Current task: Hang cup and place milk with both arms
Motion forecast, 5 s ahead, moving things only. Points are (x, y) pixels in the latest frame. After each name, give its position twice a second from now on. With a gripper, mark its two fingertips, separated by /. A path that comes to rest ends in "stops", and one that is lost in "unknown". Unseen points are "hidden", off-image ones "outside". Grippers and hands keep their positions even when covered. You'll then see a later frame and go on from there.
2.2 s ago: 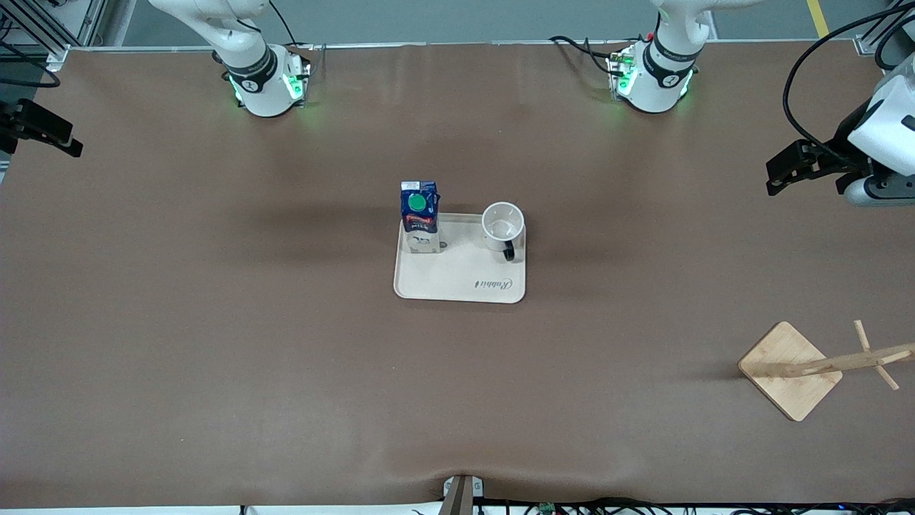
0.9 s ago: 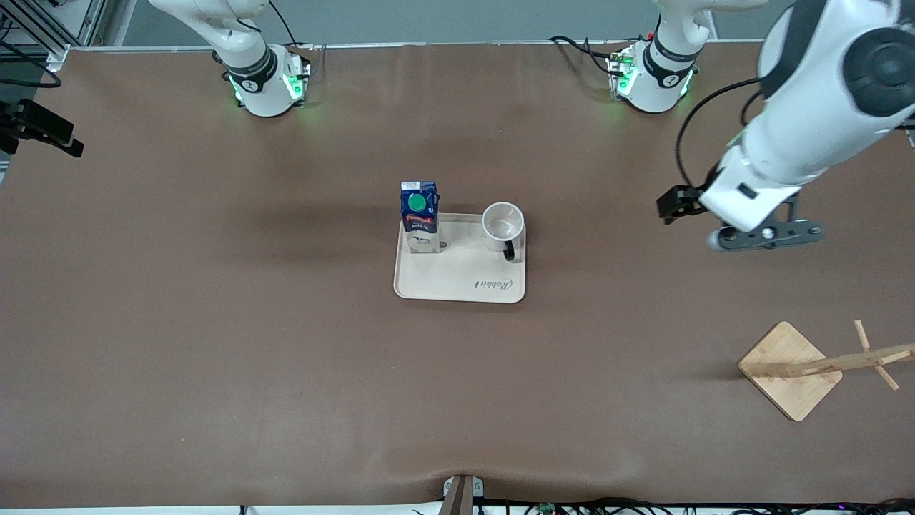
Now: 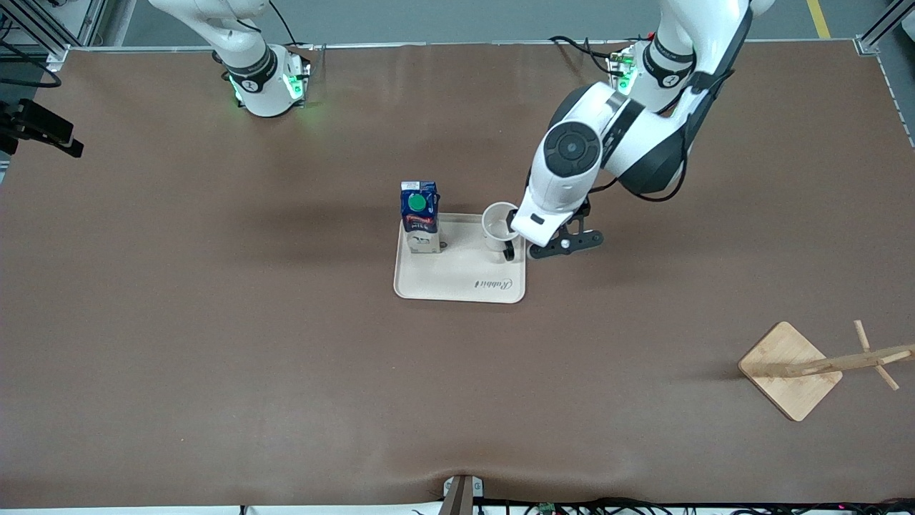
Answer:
white smiley mug: (503, 229) (503, 229) (503, 229) (502, 228) (498, 231) (499, 240) (538, 264) (638, 300) (720, 322) (763, 332) (810, 342)
robot's left gripper: (524, 228)/(566, 218) (518, 226)/(556, 218) (515, 218)/(543, 213) (514, 223)/(530, 220) (513, 223)/(516, 223) (512, 234)/(515, 234) (549, 252)/(552, 252) (666, 294)/(669, 294) (742, 313)/(745, 312) (777, 319)/(780, 318) (822, 335)/(825, 333)

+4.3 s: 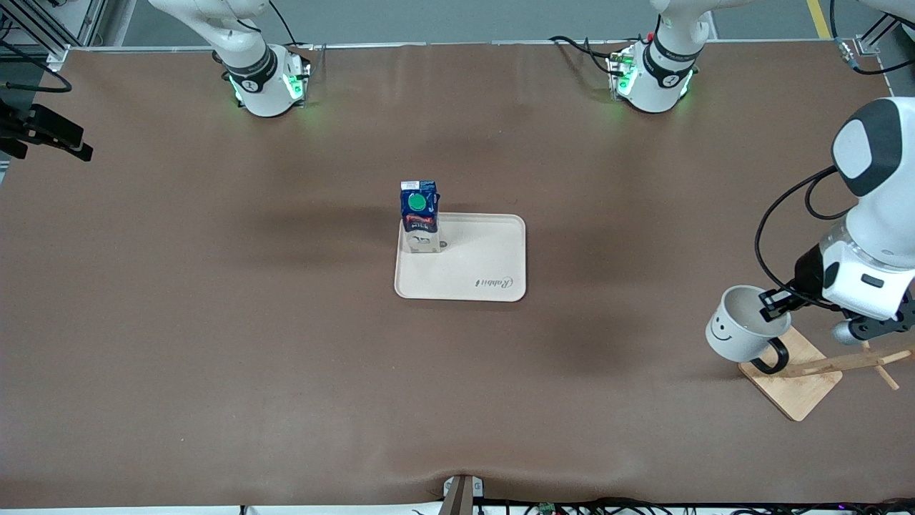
white smiley mug: (746, 328) (793, 338) (839, 349) (841, 346) (844, 345) (849, 342) (852, 341) (856, 351) (858, 358) (858, 361) (861, 370)
robot's left gripper: (767, 316)/(770, 315) (806, 330)/(809, 328) (855, 336)/(858, 335) (857, 335)/(860, 334) (859, 333)/(862, 331) (862, 328)/(865, 327) (863, 326)/(866, 325) (845, 332)/(870, 322) (803, 295)/(852, 283) (747, 244)/(803, 239) (746, 218)/(805, 214)
robot's right gripper: (28, 153)/(89, 155) (29, 154)/(90, 156) (29, 154)/(90, 156) (30, 154)/(91, 156) (31, 154)/(92, 156) (36, 154)/(97, 155) (43, 155)/(104, 155) (43, 155)/(104, 155) (50, 162)/(110, 162) (91, 197)/(145, 196) (138, 203)/(192, 194)

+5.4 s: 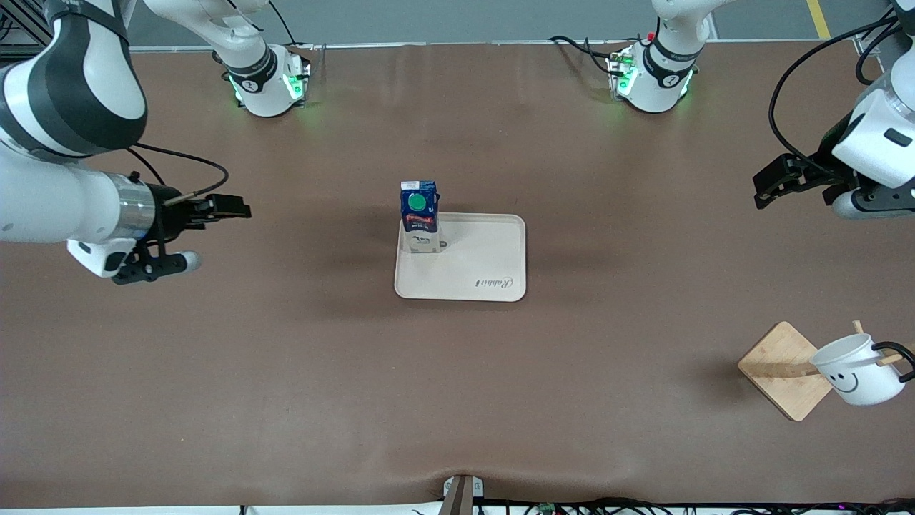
blue and white milk carton: (420, 216) (420, 216) (420, 216) (420, 216) (420, 215) (420, 214) (419, 213) (422, 215) (422, 218) (387, 228) (292, 230)
robot's left gripper: (760, 204)/(822, 200) (750, 188)/(814, 188) (752, 170)/(814, 170) (742, 170)/(803, 171) (741, 170)/(801, 172) (739, 170)/(799, 172) stops
robot's right gripper: (204, 222)/(247, 211) (286, 230)/(329, 215) (389, 212)/(432, 205) (385, 217)/(427, 210) (397, 211)/(437, 205) (396, 213)/(436, 209) (396, 203)/(436, 201) (398, 199)/(429, 198) (409, 201)/(440, 204) (366, 211)/(396, 218) (270, 211)/(301, 218)

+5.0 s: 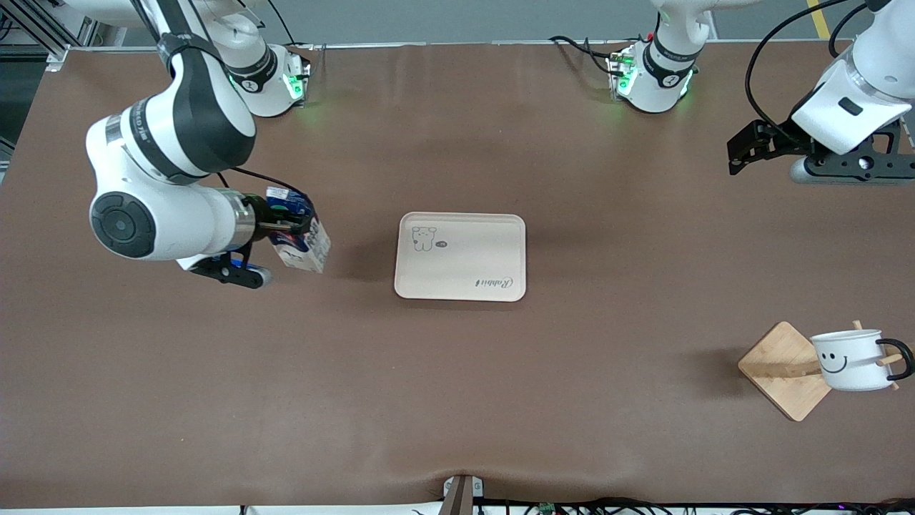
blue and white milk carton: (297, 230) (238, 230) (184, 235) (181, 235) (177, 236) (184, 233) (195, 228) (199, 226) stops
robot's left gripper: (733, 170)/(793, 172) (733, 170)/(793, 172) (733, 170)/(792, 172) (731, 177)/(790, 179) (729, 181)/(787, 183) (728, 185)/(786, 188) (727, 189)/(785, 191) (726, 191)/(784, 193) (727, 192)/(785, 194) (733, 191)/(792, 193) (739, 190)/(799, 192)
robot's right gripper: (275, 212)/(307, 219) (213, 212)/(241, 219) (151, 216)/(178, 220) (147, 218)/(174, 224) (144, 221)/(171, 225) (153, 219)/(179, 223) (168, 212)/(193, 216) (169, 212)/(195, 216) (163, 213)/(198, 219) (153, 213)/(190, 218) (127, 230)/(168, 233)

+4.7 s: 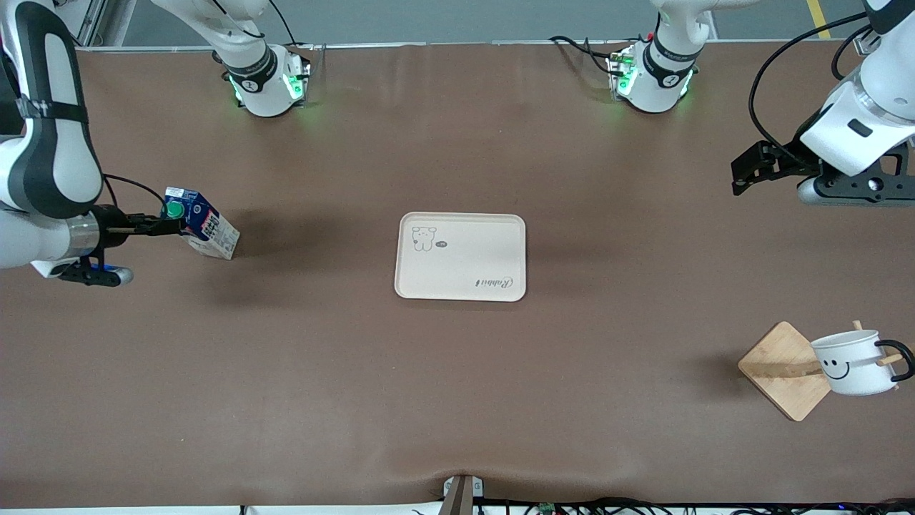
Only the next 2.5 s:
robot's left gripper: (737, 191)/(796, 193) (740, 189)/(799, 191) (762, 183)/(824, 182) (755, 181)/(817, 182) (753, 181)/(815, 182) (748, 182)/(809, 183)
robot's right gripper: (143, 218)/(182, 222) (114, 238)/(157, 241) (71, 255)/(118, 258) (57, 227)/(110, 227) (55, 165)/(112, 161) (59, 162)/(117, 150)

